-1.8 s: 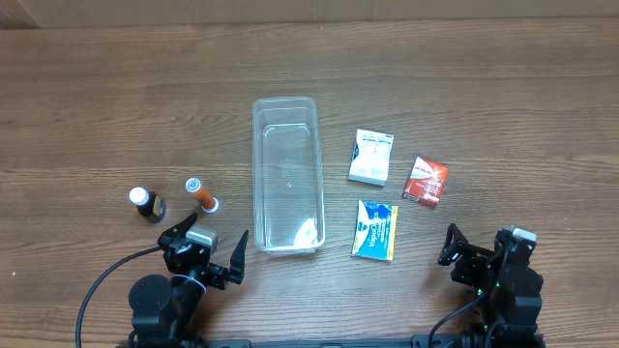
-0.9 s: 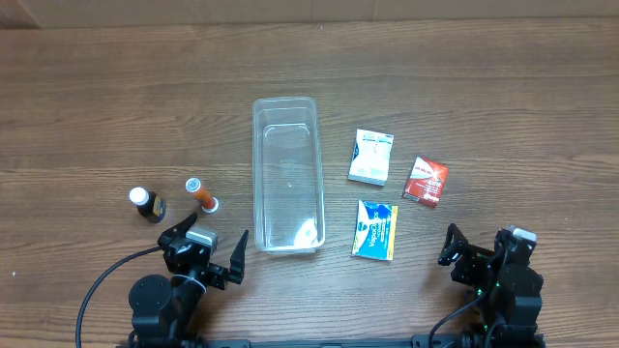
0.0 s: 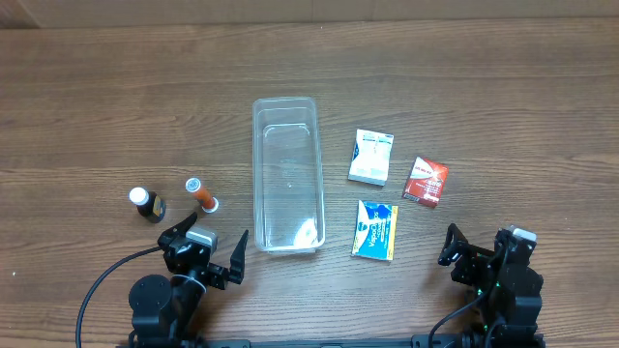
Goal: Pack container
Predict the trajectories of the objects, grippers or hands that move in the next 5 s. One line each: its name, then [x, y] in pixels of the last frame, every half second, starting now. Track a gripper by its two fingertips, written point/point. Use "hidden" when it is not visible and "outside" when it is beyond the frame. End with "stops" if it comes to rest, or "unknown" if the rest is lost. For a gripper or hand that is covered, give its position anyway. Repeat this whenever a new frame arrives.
white box: [370, 157] [370, 157] [370, 157] [370, 157] [370, 157] [370, 157] [370, 157] [370, 157] hidden [286, 170] [286, 170]
right gripper: [452, 225]/[502, 232] [452, 225]/[502, 232] [452, 225]/[502, 232] [452, 225]/[502, 232] [443, 215]/[492, 214] [406, 171]/[450, 173] [361, 144]/[403, 152] [328, 154]/[371, 161] [276, 153]/[318, 159] [300, 137]/[349, 142] [341, 204]/[394, 211]

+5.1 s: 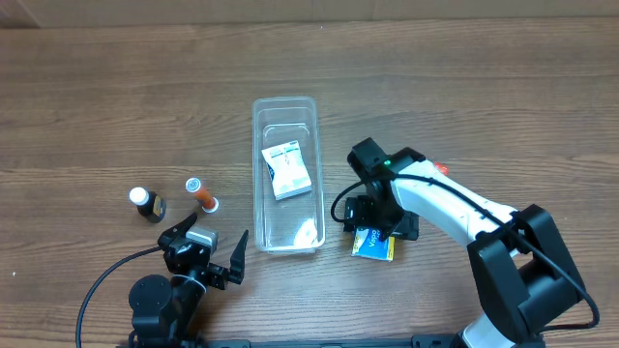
blue and yellow VapoDrops box: [374, 230] [330, 170] [307, 186] [287, 214] [283, 219] stops
red box: [426, 182] hidden hidden [426, 182] [377, 166] [317, 145] [289, 151] stops
left gripper: [195, 214]/[247, 231] [195, 214]/[247, 231] [195, 214]/[247, 231] [195, 214]/[247, 231] [195, 214]/[247, 231] [195, 214]/[247, 231] [195, 214]/[247, 231] [189, 213]/[241, 224] [172, 150]/[182, 188] [148, 182]/[143, 213] [147, 188]/[140, 207]
right gripper: [349, 221]/[402, 229] [310, 174]/[354, 179] [347, 146]/[393, 162] [396, 121]/[447, 150] [359, 123]/[404, 144] [300, 132]/[337, 140] [271, 135]/[316, 138] [447, 100]/[489, 124] stops

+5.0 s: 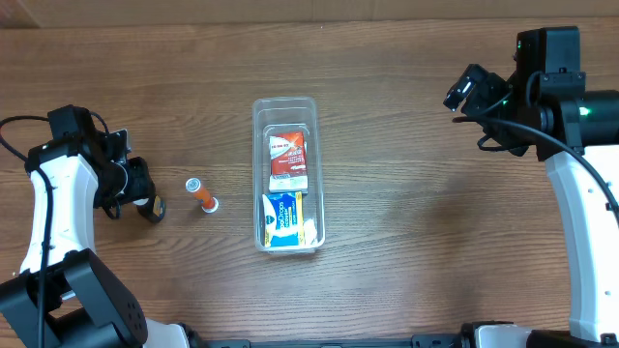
dark bottle with white cap: [148, 205] [148, 205] [239, 178] [305, 190] [316, 202] [317, 198] [317, 197] [317, 197] hidden hidden hidden
orange tube with white cap: [202, 195] [202, 195] hidden [202, 195] [202, 195] [202, 195] [202, 195] [217, 209] [301, 202] [318, 217] [320, 219]
left gripper: [147, 188]/[140, 207] [148, 191]/[138, 206] [243, 167]/[228, 178] [313, 182]/[295, 186] [326, 196]/[306, 197] [216, 129]/[221, 154] [200, 162]/[196, 185] [221, 194]/[205, 202] [308, 200]/[291, 198] [327, 217]/[310, 212] [329, 217]/[312, 212]

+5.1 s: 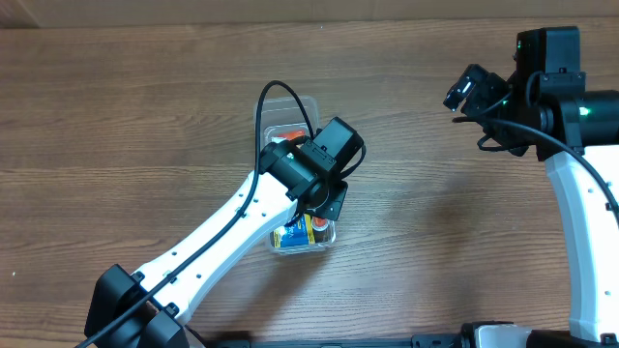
left gripper: [330, 216]/[312, 212] [331, 216]/[313, 211] [328, 202]/[308, 195] [323, 202]/[305, 197] [338, 184]/[309, 178] [277, 184]/[283, 185] [188, 203]/[247, 214] [200, 216]/[252, 231] stops
right gripper: [450, 102]/[492, 126] [450, 102]/[492, 126] [450, 102]/[492, 126] [450, 102]/[492, 126] [450, 102]/[492, 126] [450, 102]/[492, 126] [450, 102]/[492, 126] [455, 105]/[500, 127] [468, 112]/[518, 130] [459, 184]/[513, 192] [450, 221]/[502, 229]

